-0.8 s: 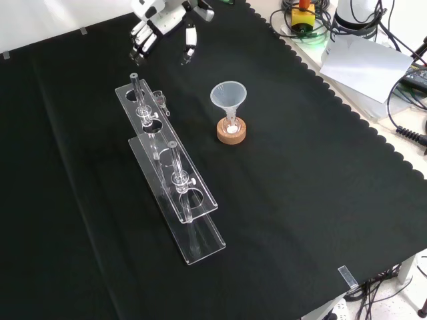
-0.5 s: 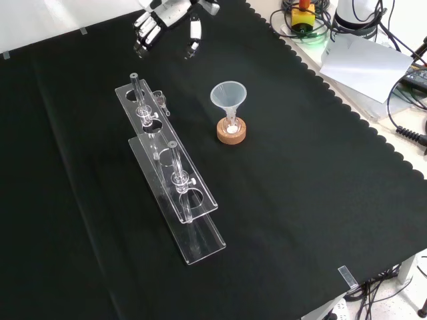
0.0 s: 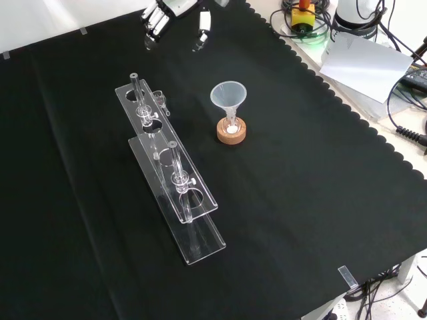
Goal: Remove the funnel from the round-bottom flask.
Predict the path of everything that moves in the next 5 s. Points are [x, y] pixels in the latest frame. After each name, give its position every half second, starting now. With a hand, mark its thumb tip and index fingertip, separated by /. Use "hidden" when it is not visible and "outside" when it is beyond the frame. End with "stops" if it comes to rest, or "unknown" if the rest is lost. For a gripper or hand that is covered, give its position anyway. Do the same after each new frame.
translucent plastic funnel: [229, 99] [229, 99] [229, 99] [229, 99] [229, 99] [229, 99] [229, 99] [229, 99] [230, 99] [230, 93] [231, 88]
white five-fingered robot hand: [195, 50]/[149, 48] [218, 52]/[169, 55] [230, 65]/[180, 72] [242, 77]/[190, 89] [250, 83]/[198, 97] [257, 90]/[205, 105] [257, 93]/[207, 109] [255, 95]/[208, 111] [254, 97]/[209, 113] [252, 93]/[209, 106] [254, 88]/[212, 101]

